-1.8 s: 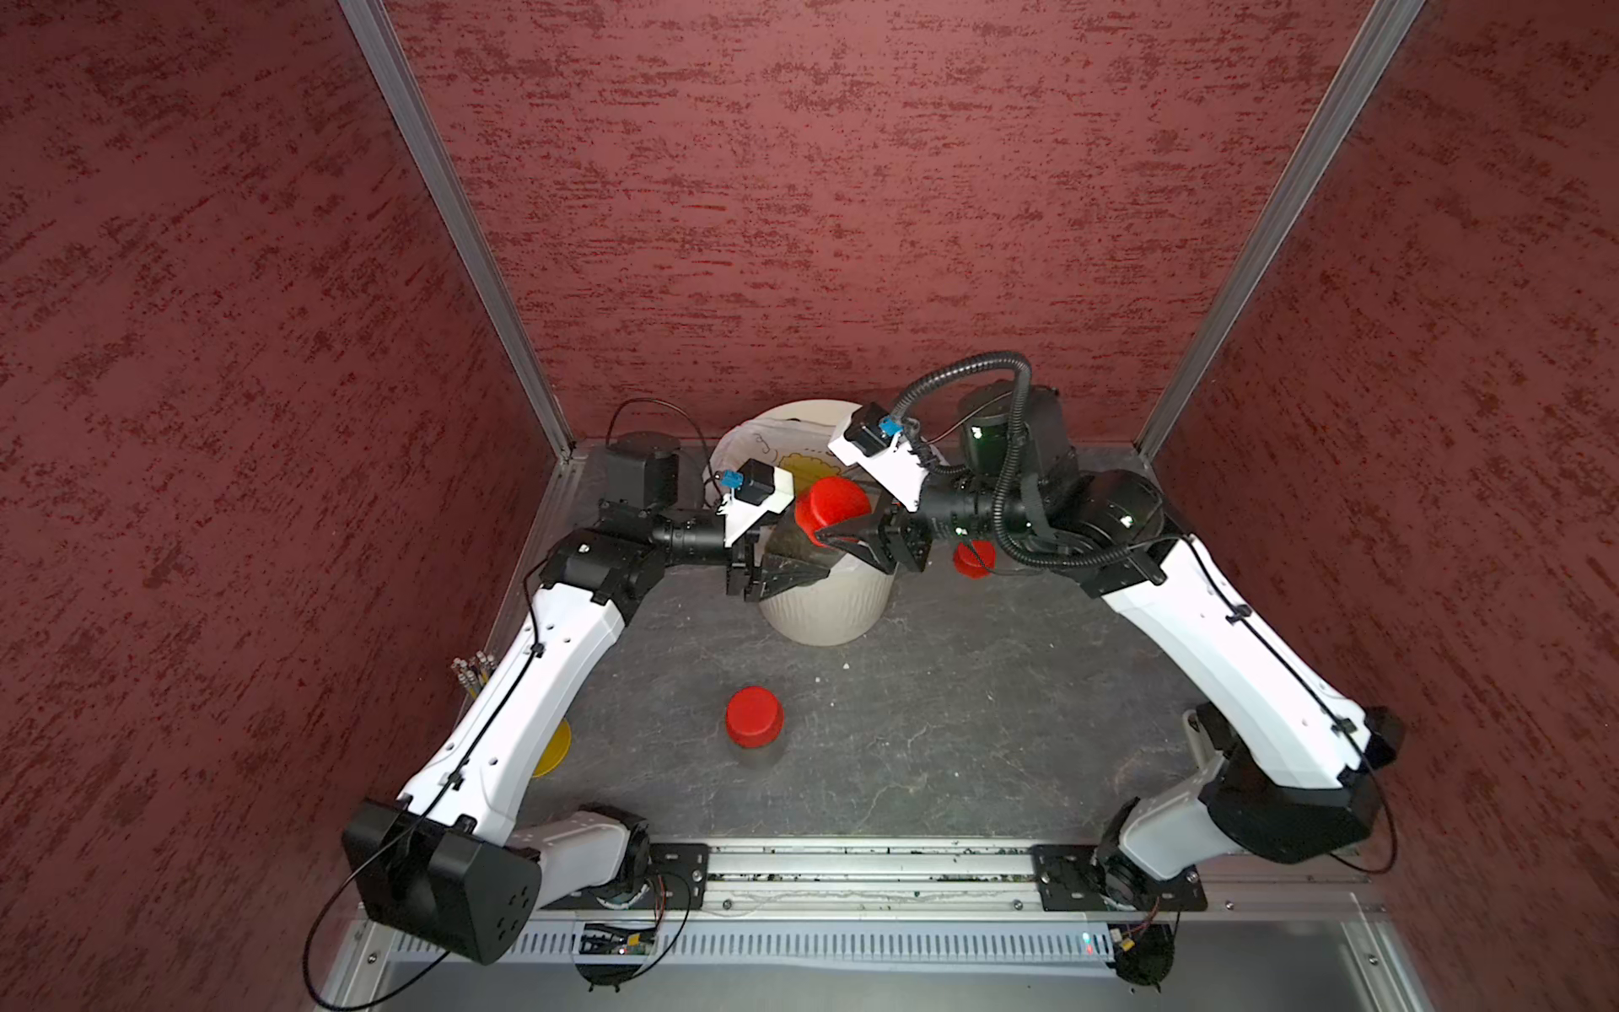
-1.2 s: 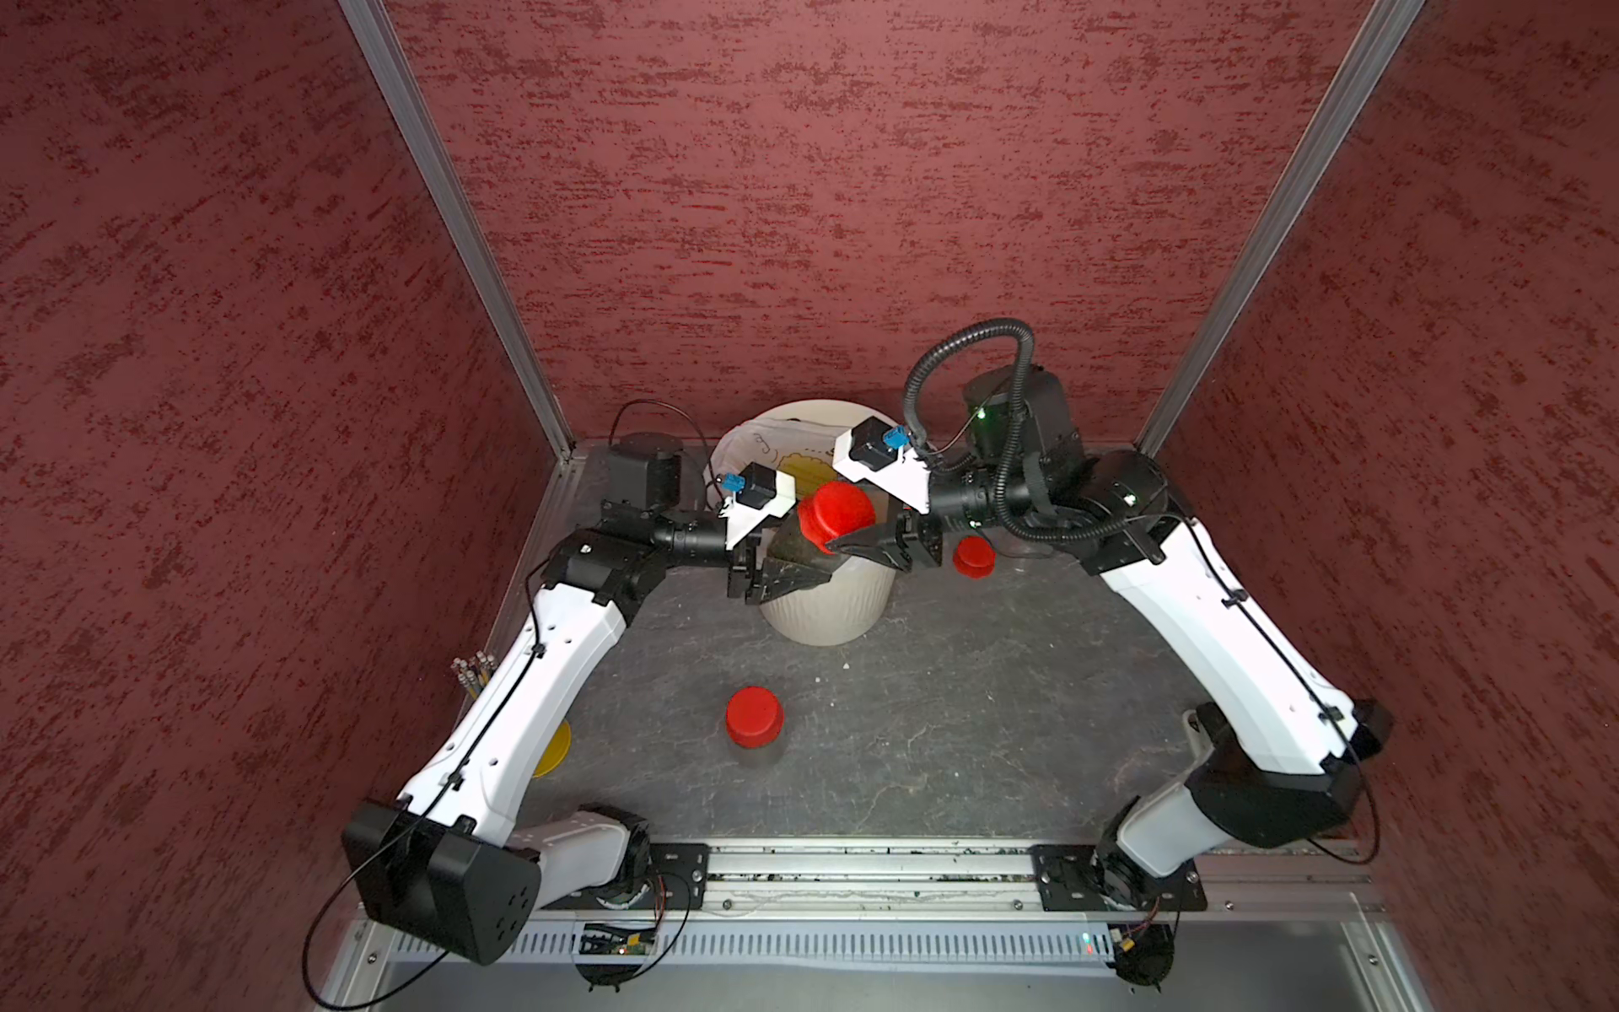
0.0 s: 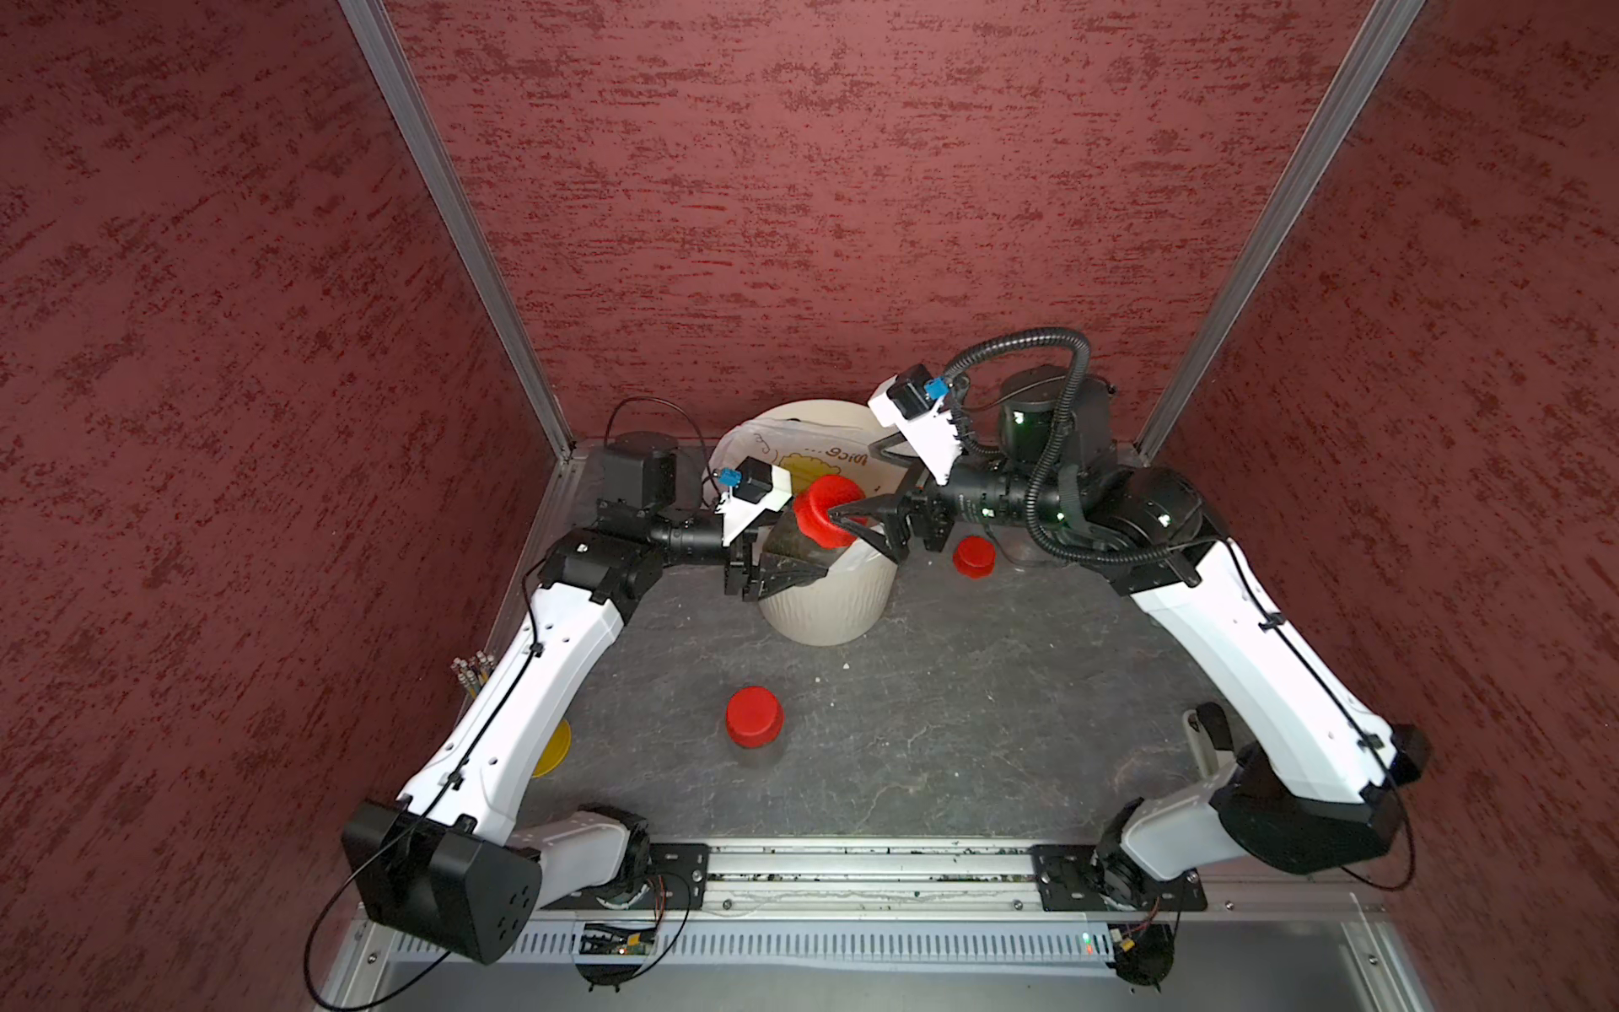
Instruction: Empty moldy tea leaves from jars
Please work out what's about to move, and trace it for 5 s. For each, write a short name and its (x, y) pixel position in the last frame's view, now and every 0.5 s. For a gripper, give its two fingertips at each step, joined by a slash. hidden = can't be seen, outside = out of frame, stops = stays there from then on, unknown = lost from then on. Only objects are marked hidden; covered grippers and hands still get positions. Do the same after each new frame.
robot's right gripper: (829, 514)/(869, 454) (819, 533)/(864, 484) (815, 526)/(858, 480) (809, 530)/(849, 487) (813, 528)/(842, 491) (816, 539)/(834, 489) (830, 545)/(835, 490) (828, 546)/(834, 483) (813, 521)/(848, 456) (796, 526)/(847, 477) (806, 515)/(844, 483)

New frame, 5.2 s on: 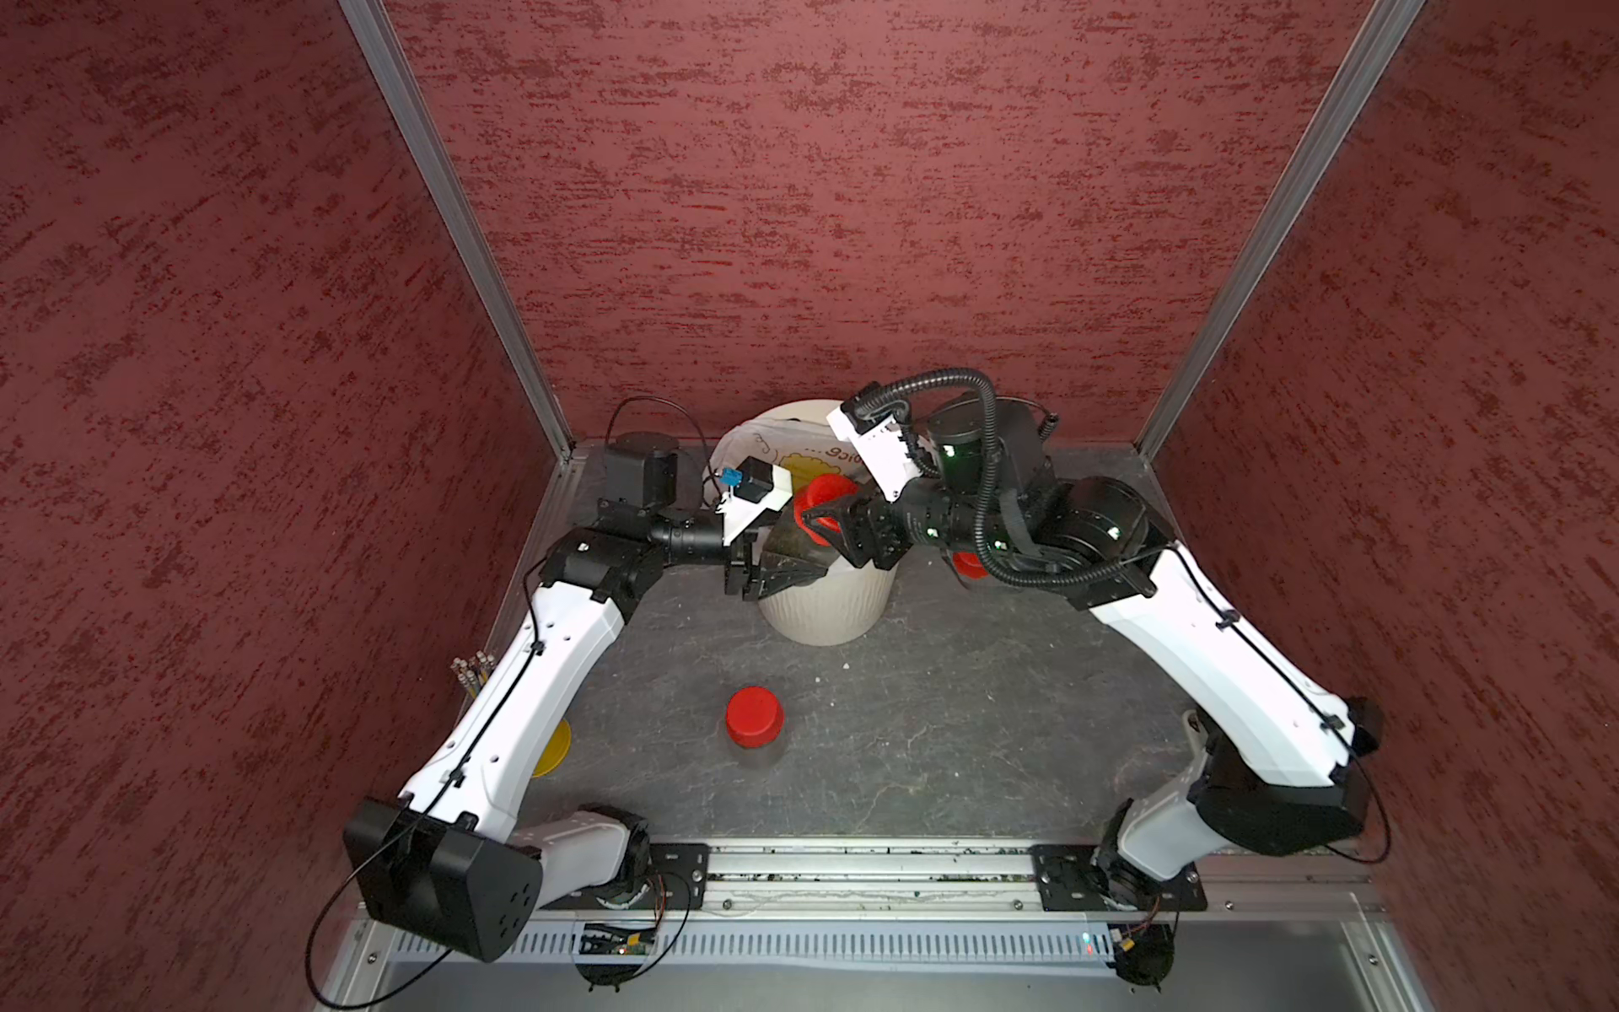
robot's right gripper: (806, 516)/(844, 483) (812, 526)/(840, 482) (827, 542)/(837, 486) (831, 544)/(838, 487) (827, 548)/(842, 469) (823, 510)/(867, 451) (808, 525)/(863, 480) (798, 526)/(845, 490) (794, 529)/(843, 491) (799, 521)/(849, 481) (806, 517)/(846, 484)

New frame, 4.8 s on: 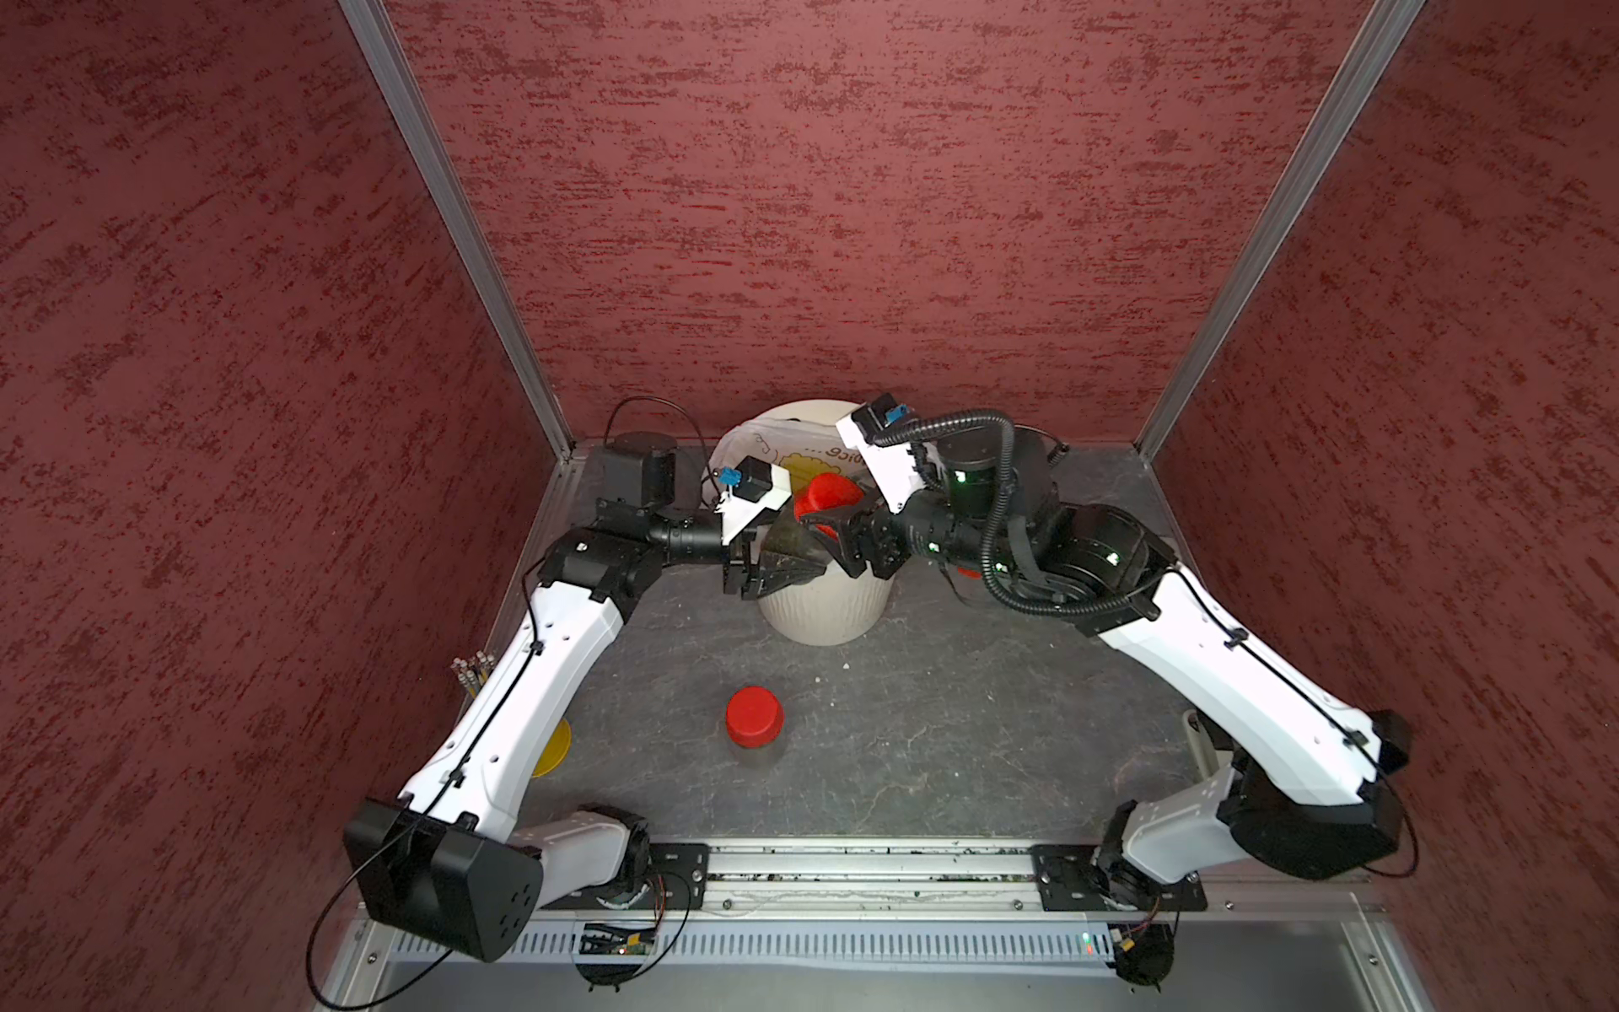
clear jar of tea leaves: (807, 526) (807, 526) (809, 530) (812, 527) (814, 524) (813, 522) (811, 515) (810, 507) (811, 500) (812, 494) (812, 483)
red jar lid: (830, 509) (830, 509) (838, 509) (852, 500) (910, 488) (952, 520) (959, 556) (959, 591) (959, 608) stops
robot's left gripper: (817, 514)/(823, 566) (816, 514)/(823, 566) (822, 517)/(826, 571) (819, 516)/(824, 568) (818, 515)/(824, 567) (818, 511)/(824, 564) (816, 497)/(824, 552) (810, 488)/(823, 543) (813, 487)/(828, 541) (810, 481)/(827, 533) (805, 467)/(824, 520)
robot's right gripper: (803, 520)/(848, 483) (809, 515)/(848, 481) (821, 529)/(850, 481) (841, 523)/(860, 467) (887, 500)/(917, 448) (935, 521)/(975, 493) (941, 581)/(980, 571) (943, 599)/(981, 598) stops

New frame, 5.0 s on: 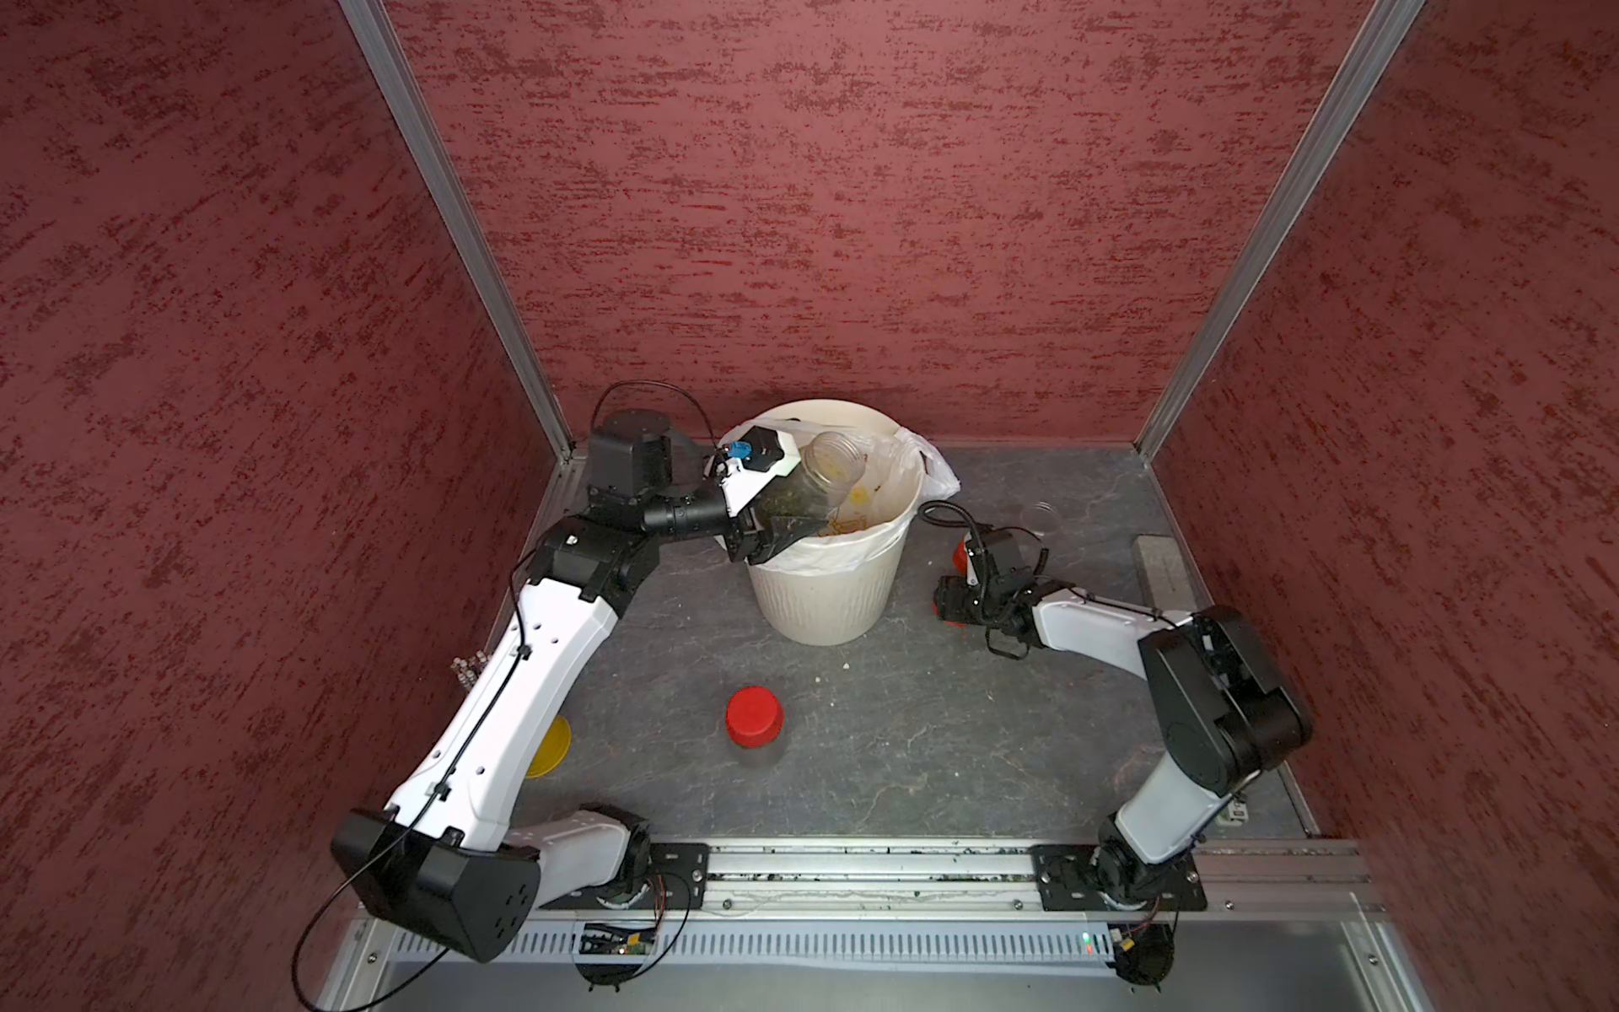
robot's left gripper: (805, 467)/(824, 520) (790, 456)/(812, 508) (769, 430)/(793, 481) (764, 430)/(770, 482) (767, 412)/(758, 461) (774, 408)/(758, 457) (774, 418)/(755, 467) (765, 434)/(745, 483) (768, 420)/(748, 470) (772, 413)/(752, 462) (763, 400)/(744, 451)
robot's right gripper: (938, 596)/(974, 601) (934, 598)/(984, 604) (955, 564)/(1012, 572) (995, 528)/(1054, 542) (1004, 500)/(1063, 511) (1007, 467)/(1064, 474) (998, 469)/(1053, 473) (991, 465)/(1043, 468) (987, 461)/(1038, 463) stops

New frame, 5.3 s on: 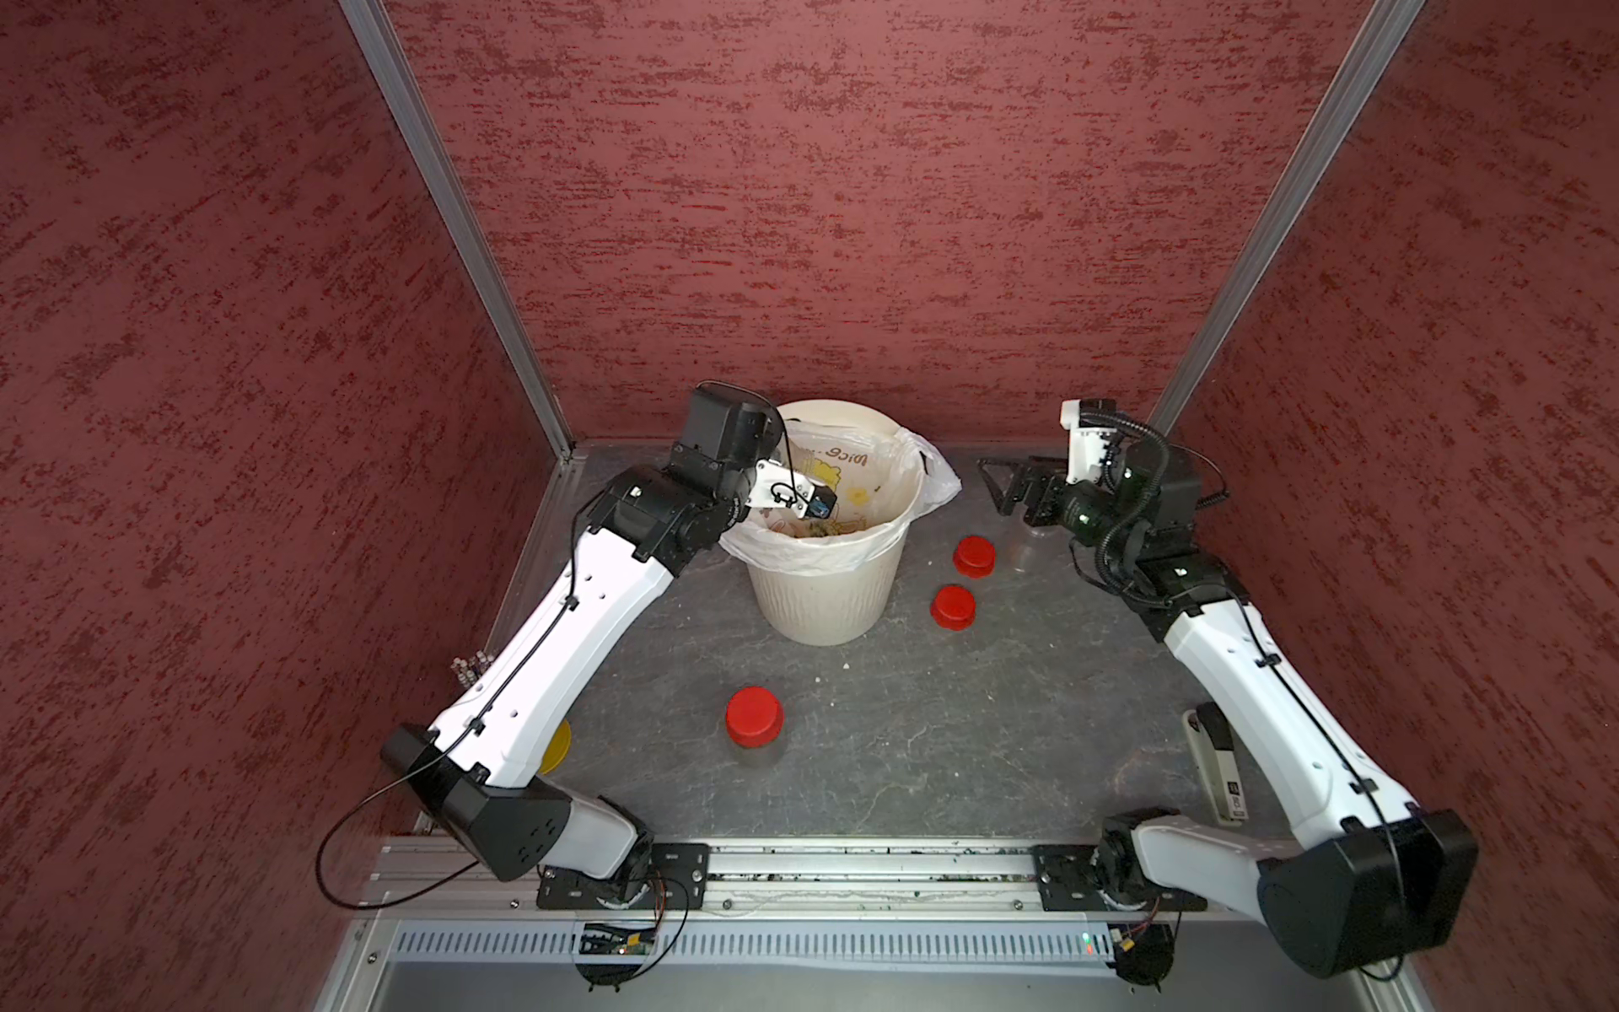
robot's left gripper: (754, 420)/(735, 470) (760, 418)/(740, 467) (771, 410)/(751, 459) (771, 412)/(750, 461) (771, 407)/(751, 457) (772, 413)/(751, 463) (779, 420)/(757, 469) (791, 418)/(768, 467) (787, 426)/(765, 475) (793, 425)/(769, 474) (776, 413)/(755, 463)

